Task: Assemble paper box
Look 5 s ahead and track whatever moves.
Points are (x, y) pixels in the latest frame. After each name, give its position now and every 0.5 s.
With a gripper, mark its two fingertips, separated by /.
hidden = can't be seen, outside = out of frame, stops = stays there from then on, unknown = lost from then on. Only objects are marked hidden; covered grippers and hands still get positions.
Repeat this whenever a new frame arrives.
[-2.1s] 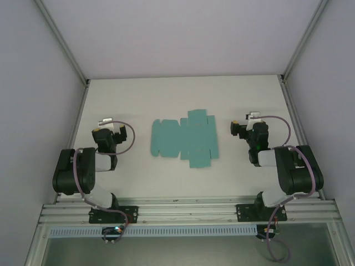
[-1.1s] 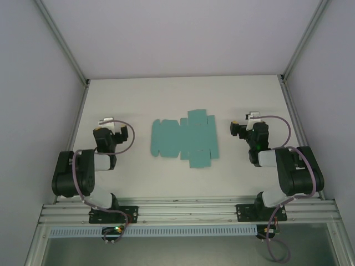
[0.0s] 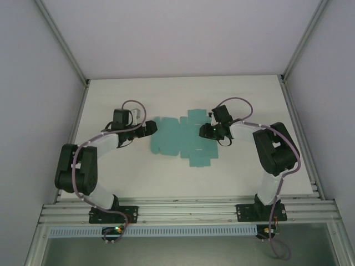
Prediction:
teal paper box: (185, 137) (184, 136) (182, 127) (182, 103) (182, 111) (182, 128) (181, 141) (180, 145) (179, 148) stops
robot's left gripper: (141, 130)/(156, 126) (159, 131)/(165, 128) (162, 119)/(163, 119) (156, 97)/(156, 97) (152, 99)/(153, 99) (137, 104)/(146, 101) (134, 125)/(150, 119) (161, 106)/(174, 102) (171, 114)/(183, 112) (179, 118)/(188, 116) (181, 118)/(185, 117)
robot's right gripper: (200, 132)/(206, 133) (198, 130)/(204, 131) (202, 122)/(213, 124) (218, 110)/(226, 110) (217, 105)/(218, 105) (210, 113)/(210, 113) (203, 130)/(203, 130) (196, 127)/(196, 127) stops

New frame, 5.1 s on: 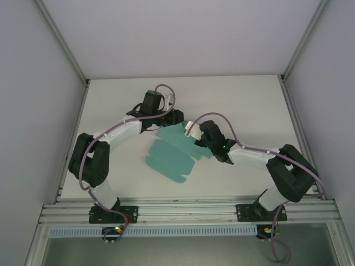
teal paper box: (178, 150) (179, 147) (179, 145) (180, 142) (182, 142) (183, 142) (185, 142) (187, 144) (190, 144) (191, 147) (192, 148)
robot's left gripper: (181, 118)/(185, 117) (156, 121)/(172, 119) (134, 136)/(150, 130) (151, 138)/(163, 137) (162, 133)/(169, 133) (152, 132)/(166, 134) (124, 126)/(141, 121) (137, 120)/(150, 117) (157, 126)/(163, 127) (167, 131)/(173, 134) (171, 131)/(178, 136)
robot's right gripper: (196, 126)/(196, 126) (197, 124)/(197, 124) (199, 124)/(199, 124) (200, 124)/(200, 124) (198, 125)/(198, 125) (200, 124)/(200, 124) (193, 118)/(193, 118) (193, 120)/(193, 120) (193, 121)/(193, 121) (195, 123)/(195, 123) (195, 124)/(195, 124)

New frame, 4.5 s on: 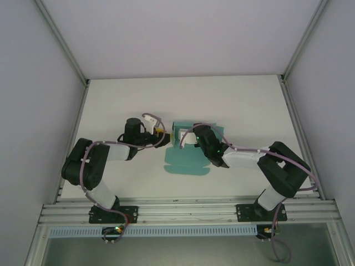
teal paper box: (191, 147) (192, 148) (192, 150) (190, 151) (186, 151) (186, 151) (187, 151) (185, 149) (186, 148) (183, 145) (183, 141)
robot's left gripper: (167, 131)/(173, 134) (172, 131)/(179, 137) (174, 134)/(179, 137) (177, 131)/(177, 132) (176, 131)/(177, 131) (179, 132)/(179, 132) (178, 132)/(178, 132) (178, 130)/(181, 132) (179, 126)/(179, 127) (170, 122)/(171, 123) (177, 118)/(178, 118)
robot's right gripper: (195, 124)/(195, 124) (194, 124)/(194, 124) (196, 131)/(196, 131) (196, 134)/(196, 133) (198, 137)/(209, 123) (186, 117)/(200, 106) (180, 127)/(190, 119) (179, 128)/(187, 122) (180, 127)/(188, 121) (187, 126)/(202, 119) (210, 111)/(226, 109)

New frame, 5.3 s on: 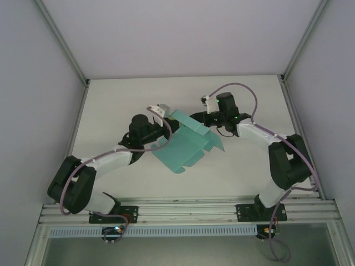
teal paper box: (186, 141) (190, 135) (182, 143) (178, 143) (175, 144) (176, 144) (174, 143) (175, 142) (176, 141) (175, 140) (173, 140)
robot's left gripper: (181, 117)/(181, 117) (181, 112)/(181, 112) (165, 119)/(166, 119) (160, 118)/(161, 118) (157, 121)/(158, 121) (160, 121)/(160, 121) (160, 120)/(161, 120) (159, 119)/(160, 119) stops
robot's right gripper: (187, 118)/(199, 115) (186, 115)/(197, 111) (202, 114)/(218, 111) (206, 121)/(222, 113) (193, 130)/(208, 121) (200, 129)/(215, 120) (195, 133)/(209, 124) (190, 126)/(205, 117) (203, 143)/(220, 135) (194, 131)/(210, 124) (186, 131)/(201, 123)

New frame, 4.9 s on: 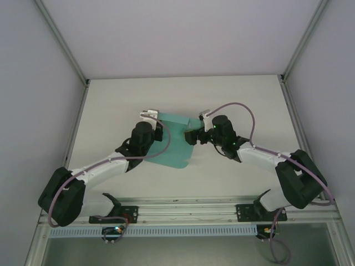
teal paper box: (173, 140) (172, 140) (169, 140) (168, 140) (170, 138) (175, 132) stops
robot's right gripper: (185, 131)/(200, 123) (208, 134)/(225, 127) (206, 125)/(219, 122) (184, 138)/(193, 130) (180, 127)/(187, 123) (189, 115)/(190, 115) (189, 119)/(194, 120) (181, 119)/(197, 115) (185, 122)/(201, 114) (204, 122)/(218, 113) (189, 121)/(195, 116)

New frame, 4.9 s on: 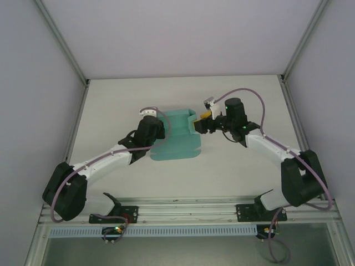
teal paper box: (175, 135) (177, 132) (178, 129) (181, 128) (183, 127) (181, 130) (181, 131) (184, 127) (186, 126) (183, 128) (177, 135)
robot's left gripper: (157, 121)/(158, 121) (159, 120)/(160, 120) (160, 116)/(161, 116) (161, 118)/(162, 118) (163, 116)/(164, 116) (161, 118)/(162, 118) (162, 118)/(163, 118) (163, 118)/(164, 117) (166, 117)/(167, 117) (163, 119)/(164, 119) (163, 119)/(164, 119)
robot's right gripper: (192, 121)/(200, 115) (185, 117)/(191, 114) (191, 111)/(192, 111) (193, 113)/(195, 112) (196, 110)/(197, 110) (189, 115)/(197, 111) (191, 115)/(196, 112) (197, 109)/(198, 109) (200, 106)/(201, 106) (194, 113)/(208, 108) (193, 115)/(213, 107)

